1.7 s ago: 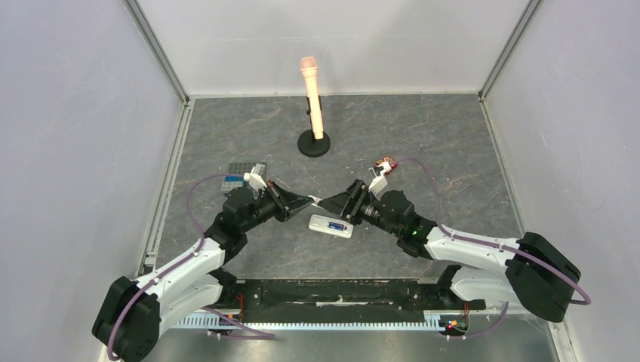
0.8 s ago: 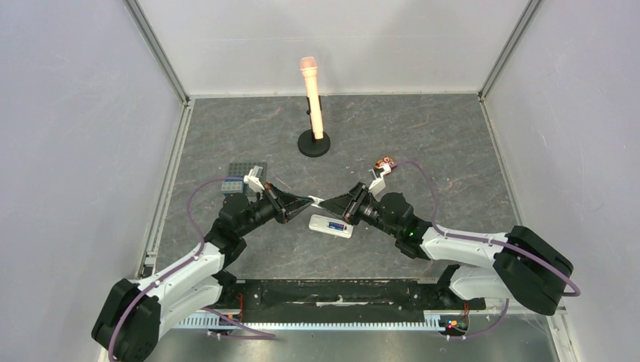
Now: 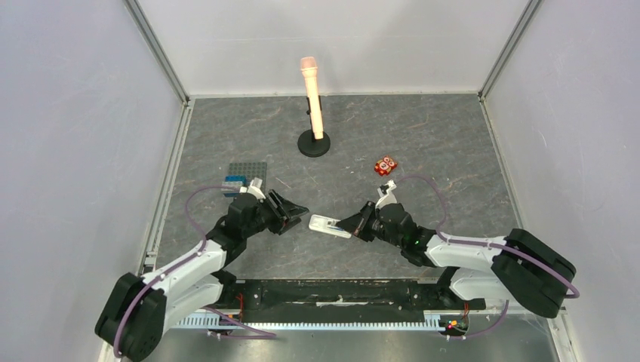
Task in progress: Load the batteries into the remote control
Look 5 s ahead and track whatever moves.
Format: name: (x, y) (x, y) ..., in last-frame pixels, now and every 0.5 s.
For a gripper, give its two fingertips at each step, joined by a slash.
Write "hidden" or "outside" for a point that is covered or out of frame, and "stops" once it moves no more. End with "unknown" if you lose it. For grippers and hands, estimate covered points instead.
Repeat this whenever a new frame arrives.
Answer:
robot's left gripper: (301, 218)/(307, 209) (309, 221)/(313, 215) (314, 221)/(317, 217) (318, 218)/(320, 215) (322, 216)/(323, 214) (314, 217)/(316, 215) (313, 218)/(315, 217) (313, 217)/(315, 216) (313, 217)/(315, 216) (317, 215)/(319, 214) (318, 216)/(320, 215)
robot's right gripper: (338, 224)/(339, 224) (339, 223)/(340, 224) (338, 225)/(339, 225) (337, 224)/(337, 225) (332, 223)/(333, 223) (329, 224)/(331, 225) (327, 224)/(330, 226) (320, 221)/(331, 227) (319, 221)/(335, 229) (323, 224)/(339, 232) (330, 230)/(346, 237)

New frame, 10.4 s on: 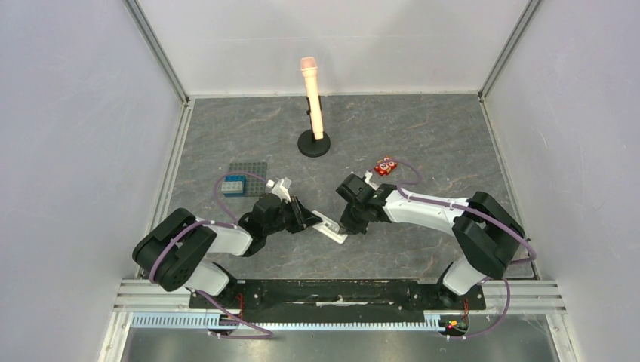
white remote control: (328, 227) (328, 227) (327, 227) (327, 227) (327, 227) (327, 227) (327, 227) (327, 227) (326, 227) (322, 224) (317, 220)
white battery cover: (335, 231) (335, 231) (334, 231) (334, 231) (334, 231) (334, 231) (334, 231) (334, 231) (333, 231) (329, 228) (324, 224)
robot's left gripper: (319, 219)/(321, 219) (319, 220)/(321, 219) (316, 211)/(319, 210) (325, 223)/(327, 223) (333, 227)/(334, 227) (337, 228)/(337, 228) (337, 228)/(337, 228) (337, 228)/(337, 228) (336, 230)/(336, 230) (334, 228)/(334, 228) (329, 219)/(329, 219)
robot's right gripper: (341, 232)/(342, 232) (342, 233)/(342, 234) (342, 231)/(343, 232) (342, 233)/(342, 233) (342, 233)/(342, 233) (342, 233)/(342, 233) (341, 229)/(343, 230) (341, 231)/(341, 231) (341, 233)/(341, 234) (340, 232)/(341, 232) (329, 225)/(330, 226)

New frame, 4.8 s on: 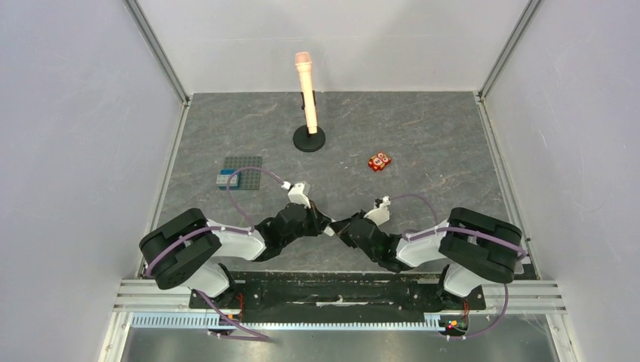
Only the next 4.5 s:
robot's left gripper: (330, 221)/(330, 221) (325, 217)/(325, 217) (314, 232)/(314, 232) (311, 212)/(311, 212) (316, 216)/(316, 216) (320, 216)/(320, 216) (323, 214)/(323, 214) (318, 208)/(318, 208) (266, 190)/(283, 187) (211, 202)/(230, 199)
robot's right gripper: (331, 226)/(332, 227) (329, 222)/(339, 227) (344, 219)/(351, 220) (325, 211)/(326, 210) (327, 219)/(328, 218) (326, 221)/(326, 221) (324, 221)/(324, 221) (327, 210)/(331, 208) (387, 184)/(420, 187) (455, 171)/(485, 186)

